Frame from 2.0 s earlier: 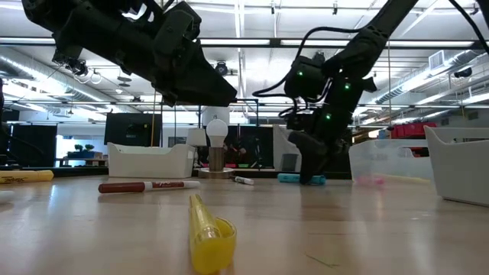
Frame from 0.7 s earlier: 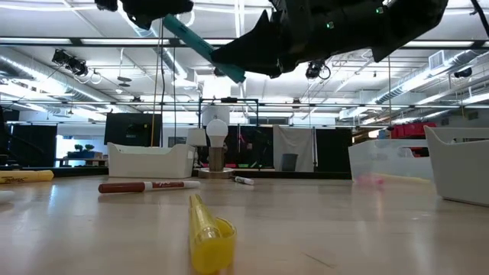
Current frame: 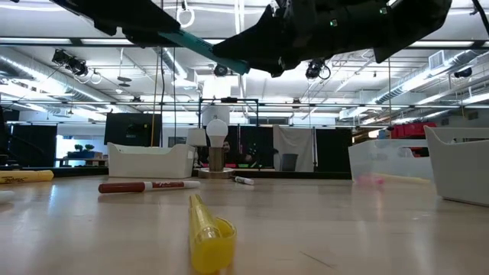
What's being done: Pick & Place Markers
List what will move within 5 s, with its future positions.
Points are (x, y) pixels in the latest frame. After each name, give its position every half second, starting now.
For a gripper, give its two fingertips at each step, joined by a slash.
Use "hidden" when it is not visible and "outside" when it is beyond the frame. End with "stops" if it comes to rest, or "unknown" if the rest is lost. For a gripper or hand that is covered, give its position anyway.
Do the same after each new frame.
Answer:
blue highlighter: (205, 50) (206, 50) (159, 80) (144, 115) (148, 137) hidden hidden hidden hidden hidden hidden
white marker with dark cap: (242, 180) (242, 180) (242, 180) (242, 180) (242, 180) (242, 180) (242, 180) (242, 180) (242, 180) (247, 179) (266, 175)
robot's left gripper: (188, 41)/(178, 28) (190, 40)/(187, 36) (154, 66)/(155, 65) (142, 107)/(145, 107) (146, 140)/(150, 139) (147, 147)/(154, 146) (155, 115)/(163, 112) (193, 69)/(194, 59) (191, 86)/(193, 78) stops
robot's right gripper: (216, 51)/(216, 53) (216, 53)/(217, 55) (238, 78)/(244, 81) (234, 70)/(239, 75) (234, 71)/(239, 75) (234, 71)/(240, 76) (236, 74)/(241, 79) (261, 117)/(267, 122) (234, 164)/(247, 163) (242, 186)/(247, 185) (277, 153)/(278, 152)

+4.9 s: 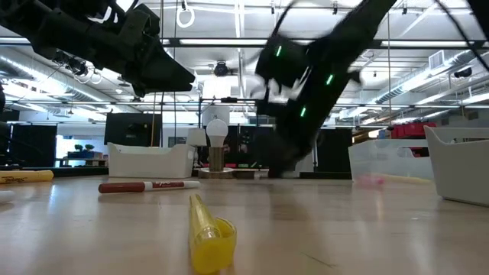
robot's left gripper: (192, 88)/(194, 80) (191, 87)/(193, 79) (191, 87)/(193, 80) (191, 85)/(194, 77) (191, 85)/(194, 77) (194, 75)/(196, 66) (193, 24)/(191, 12) (151, 50)/(149, 39) (35, 131)/(50, 131) (22, 148)/(42, 152) (24, 159)/(45, 165)
robot's right gripper: (269, 176)/(270, 176) (481, 18)/(479, 21) outside outside outside/(476, 133) (390, 63)/(373, 60) (272, 110)/(271, 111) (266, 129)/(260, 132) (253, 118)/(249, 122) stops

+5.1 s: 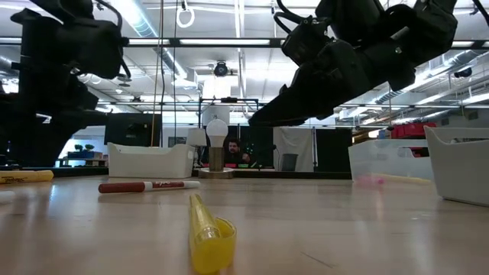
orange-yellow highlighter: (24, 176) (27, 177) (30, 177) (42, 177) (91, 175) (100, 171) (100, 167) (118, 145) (143, 128) hidden hidden
pink marker: (5, 196) (5, 196) (5, 196) (5, 196) (5, 196) (8, 197) (11, 197) (18, 200) (34, 209) (72, 221) (157, 220)
robot's left gripper: (26, 159)/(48, 165) (31, 165)/(51, 172) (46, 171)/(59, 176) (69, 175)/(77, 177) (133, 171)/(138, 171) (116, 175)/(127, 176) (91, 180)/(94, 181) (134, 138)/(134, 139) (153, 133)/(153, 134) (152, 165)/(150, 167) (146, 151)/(141, 159)

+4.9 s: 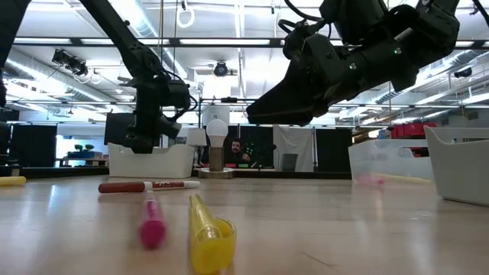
white marker with red-brown cap: (148, 186) (148, 186) (148, 186) (151, 186) (153, 186) (169, 176) (193, 160) (213, 146) (223, 143) (262, 130) hidden
pink marker: (151, 220) (178, 218) stops
slim yellow highlighter with clip: (209, 236) (219, 234) stops
robot's left gripper: (148, 158)/(143, 165) (164, 112)/(165, 119) (199, 103)/(202, 99) (173, 144)/(175, 135) (150, 185)/(146, 181) (149, 198)/(147, 199) (177, 180)/(176, 180) (207, 151)/(207, 149) (210, 149)/(211, 147) (218, 139)/(217, 136) (221, 137)/(218, 131)
robot's right gripper: (247, 112)/(249, 119) (245, 105)/(246, 114) (246, 109)/(248, 117) (248, 114)/(249, 121) (245, 107)/(246, 115) (245, 107)/(246, 115) (248, 124)/(249, 129) (245, 149)/(243, 151) (242, 145)/(241, 146) (267, 145)/(267, 145) (424, 43)/(420, 45)

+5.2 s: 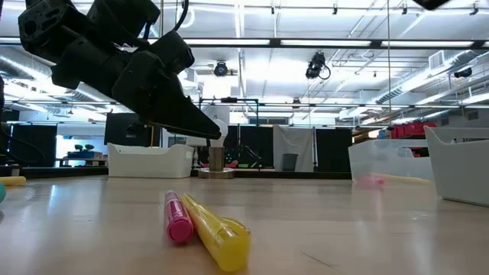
pink marker: (178, 218) (178, 218) (178, 218) (178, 218) (178, 218) (178, 218) (178, 218) (178, 218) (173, 216) (169, 214) (141, 212)
slim yellow highlighter with clip: (219, 234) (219, 234) (219, 234) (219, 234) (219, 234) (219, 234) (219, 234) (219, 234) (219, 233) (220, 233) (239, 221)
robot's left gripper: (220, 136)/(218, 132) (221, 136)/(219, 132) (222, 137)/(223, 134) (222, 137)/(223, 134) (222, 137)/(223, 133) (211, 136)/(196, 125) (125, 169)/(74, 159) (157, 138)/(119, 128) (200, 157)/(166, 157) (179, 195)/(145, 207) (148, 213)/(116, 223)
robot's right gripper: outside outside outside outside/(466, 139) (352, 26)/(338, 34) (292, 46)/(294, 57) (296, 64)/(298, 76) (296, 64)/(298, 76) (301, 62)/(298, 76) stops

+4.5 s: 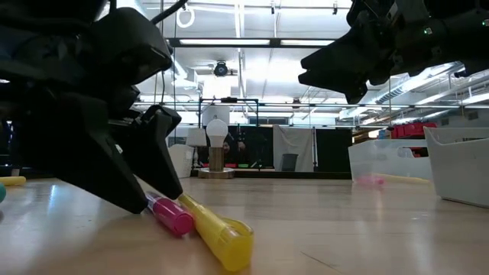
pink marker: (169, 214) (141, 212) (114, 211) (141, 167) (203, 94) (266, 22) (271, 18) (336, 21) (479, 43) (475, 98) (472, 139)
slim yellow highlighter with clip: (220, 233) (239, 221) (258, 209) (265, 204) stops
robot's left gripper: (179, 195)/(145, 207) (148, 213)/(116, 223) (97, 225)/(86, 227) (141, 114)/(134, 111) (258, 40)/(258, 36) (260, 30)/(260, 27) (260, 29)/(260, 24) (260, 33)/(259, 11) (258, 42)/(257, 21) (258, 44)/(259, 24) (259, 46)/(260, 27)
robot's right gripper: (302, 65)/(299, 79) (302, 65)/(299, 79) (302, 67)/(299, 80) (305, 80)/(302, 91) (304, 72)/(297, 82) outside/(288, 21) outside outside outside outside outside/(485, 109)

